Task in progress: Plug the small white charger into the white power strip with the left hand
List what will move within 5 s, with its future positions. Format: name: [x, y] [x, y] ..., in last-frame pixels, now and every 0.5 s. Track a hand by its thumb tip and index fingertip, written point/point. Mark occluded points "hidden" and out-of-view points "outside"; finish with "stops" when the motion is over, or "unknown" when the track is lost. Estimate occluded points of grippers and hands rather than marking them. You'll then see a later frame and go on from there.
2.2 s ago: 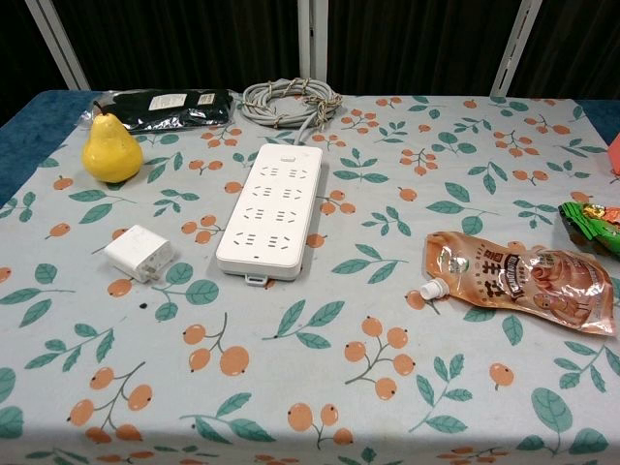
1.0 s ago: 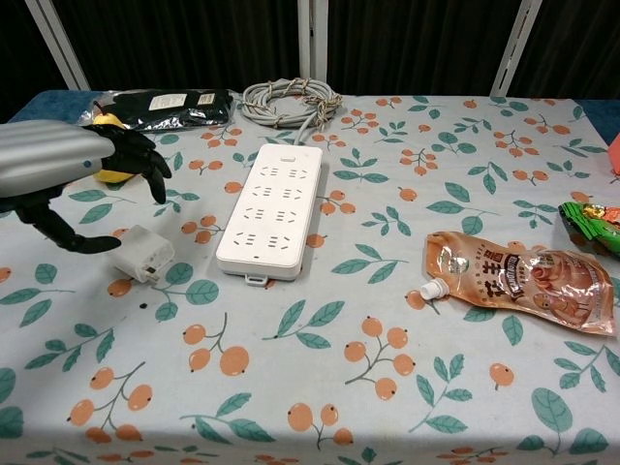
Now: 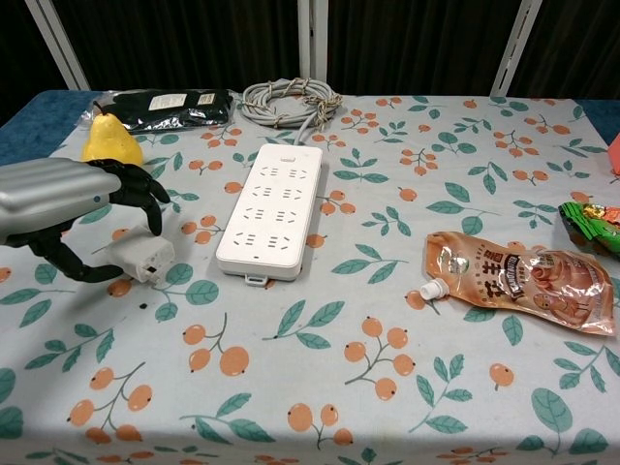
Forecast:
small white charger: [140, 254] [137, 243] [137, 243] [137, 243] [140, 242] [116, 205] [120, 215] stops
left robot hand: [120, 271]/[157, 233] [125, 272]/[160, 232] [126, 246]/[158, 212] [120, 252]/[152, 216] [129, 250]/[145, 222] [100, 213]/[125, 192] [105, 221]/[130, 201] [105, 239]/[144, 210] [101, 228]/[140, 184] [102, 231]/[125, 181] [112, 234]/[128, 191]

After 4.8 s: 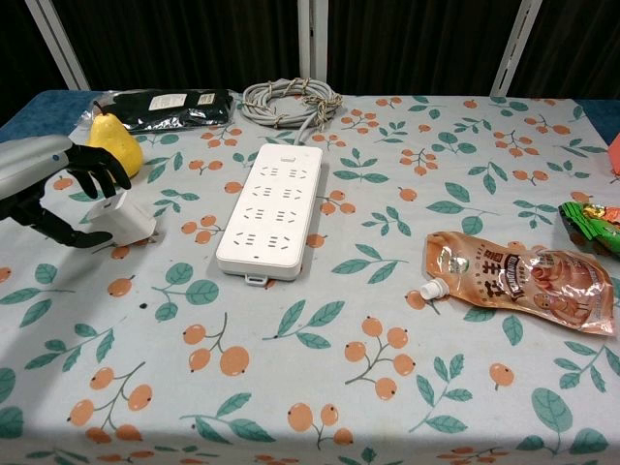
small white charger: [122, 219] [122, 219] [137, 205] [199, 149] [241, 126] [257, 141] [258, 146] [258, 148] stops
left robot hand: [110, 235]/[128, 187] [114, 231]/[128, 196] [132, 211]/[141, 182] [195, 155]/[212, 125] [236, 129]/[253, 103] [252, 143]/[268, 118] [254, 148]/[270, 124] [253, 150]/[271, 126] [254, 154]/[273, 130] [257, 157]/[276, 135] [255, 154]/[278, 136]

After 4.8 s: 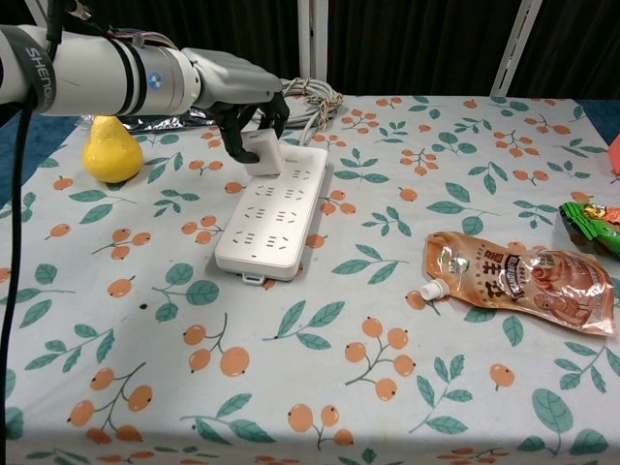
left robot hand: [258, 159]/[277, 137] [252, 146]/[279, 136] [247, 102]/[278, 94] [264, 101]/[287, 63] [277, 96]/[296, 43] [281, 88]/[303, 56] [289, 91]/[313, 64] [291, 84]/[316, 55] [194, 41]/[205, 14] outside outside

